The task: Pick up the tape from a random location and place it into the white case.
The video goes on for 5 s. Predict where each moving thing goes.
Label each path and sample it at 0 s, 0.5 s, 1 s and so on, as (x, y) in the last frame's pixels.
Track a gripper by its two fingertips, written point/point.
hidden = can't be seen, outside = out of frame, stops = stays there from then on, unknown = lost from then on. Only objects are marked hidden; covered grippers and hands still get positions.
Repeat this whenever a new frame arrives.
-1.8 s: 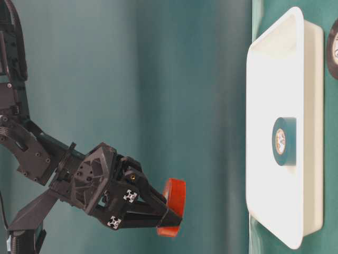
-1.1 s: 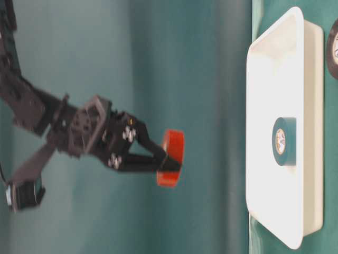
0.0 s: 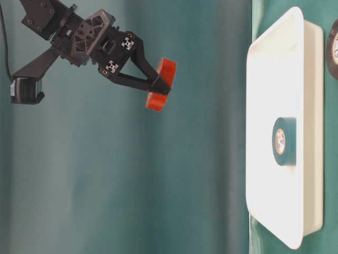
red tape roll: (161, 84) (162, 84) (211, 88) (267, 89) (287, 87) stops
left gripper: (170, 91)/(166, 89) (171, 91)/(167, 89) (223, 93)/(219, 92) (283, 93)/(277, 92) (302, 92)/(295, 90) (293, 92)/(284, 90) (226, 90)/(221, 90) (188, 87)/(184, 89) (178, 84)/(173, 86) (178, 84)/(174, 86) (181, 85)/(172, 90)

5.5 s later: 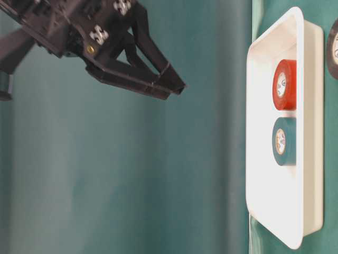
left gripper: (185, 88)/(168, 96) (162, 48)/(149, 64) (134, 5)/(127, 29) outside outside outside outside outside outside outside outside
right gripper: outside outside outside outside outside outside outside outside outside (228, 204)/(213, 177) (244, 139)/(223, 127)

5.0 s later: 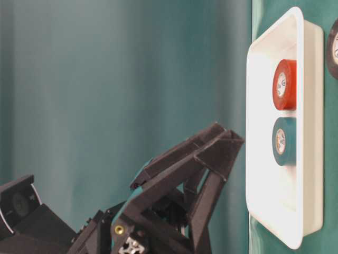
right gripper: (242, 139)/(222, 126) (302, 158)/(269, 143) (314, 161)/(279, 145) (315, 157)/(278, 141) (337, 154)/(324, 139) (337, 160)/(337, 143) (337, 153)/(337, 140) (337, 156)/(337, 144) (337, 155)/(337, 149) (337, 159)/(337, 153) (320, 164)/(316, 158)

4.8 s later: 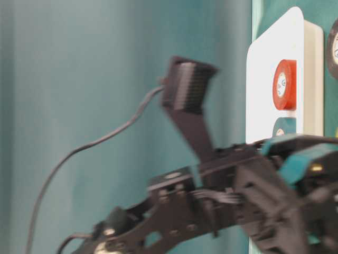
yellow tape roll: (337, 169) (273, 158) (180, 157) (124, 164) (122, 165) (126, 169) (133, 177) (136, 184) (139, 186) (189, 196) (248, 194)
right gripper: (337, 165)/(337, 160) (287, 161)/(276, 155) (197, 165)/(185, 158) (135, 171)/(129, 165) (133, 171)/(127, 165) (136, 172)/(131, 168) (141, 174)/(138, 172) (144, 179)/(141, 178) (147, 183)/(144, 181) (201, 191)/(197, 189) (263, 189)/(257, 187)

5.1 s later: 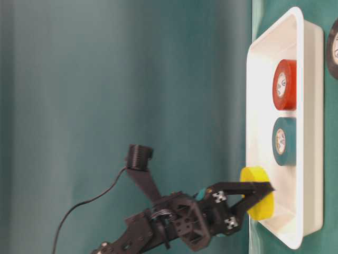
yellow tape roll: (257, 193) (269, 194) (287, 189) (291, 188) stops
right gripper: (274, 188)/(267, 186) (286, 189)/(280, 187) (290, 187)/(278, 184) (279, 189)/(267, 186) (218, 189)/(212, 187) (184, 189)/(180, 186) (184, 191)/(175, 180) (183, 194)/(173, 180) (180, 198)/(171, 182) (148, 222)/(145, 202) (115, 247)/(118, 222)

